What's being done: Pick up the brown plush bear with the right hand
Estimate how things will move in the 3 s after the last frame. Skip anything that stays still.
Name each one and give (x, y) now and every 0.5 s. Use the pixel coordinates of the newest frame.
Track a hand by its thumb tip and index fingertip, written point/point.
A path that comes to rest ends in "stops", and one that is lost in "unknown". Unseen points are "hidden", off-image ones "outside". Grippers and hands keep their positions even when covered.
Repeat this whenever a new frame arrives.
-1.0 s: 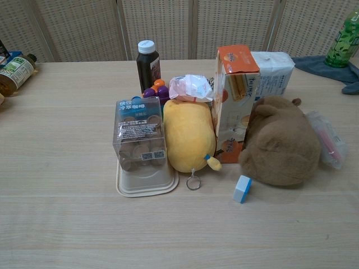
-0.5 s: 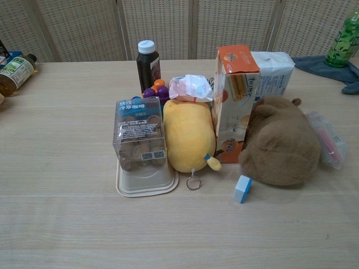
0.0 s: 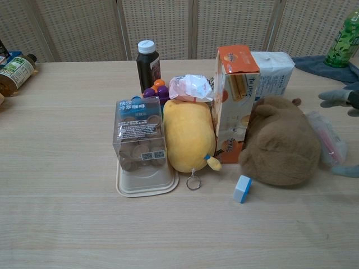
brown plush bear: (280, 141) (280, 141) (279, 141) (283, 138) (296, 131) (318, 73) (299, 15)
clear plastic bag with pink sticks: (325, 140) (326, 140) (325, 142) (325, 148) (326, 161) stops
right robot hand: (332, 170)/(319, 96) (304, 175)/(297, 104) (286, 177)/(283, 108) (287, 168)/(287, 108) (304, 151)/(306, 103) (335, 94)/(341, 42) outside

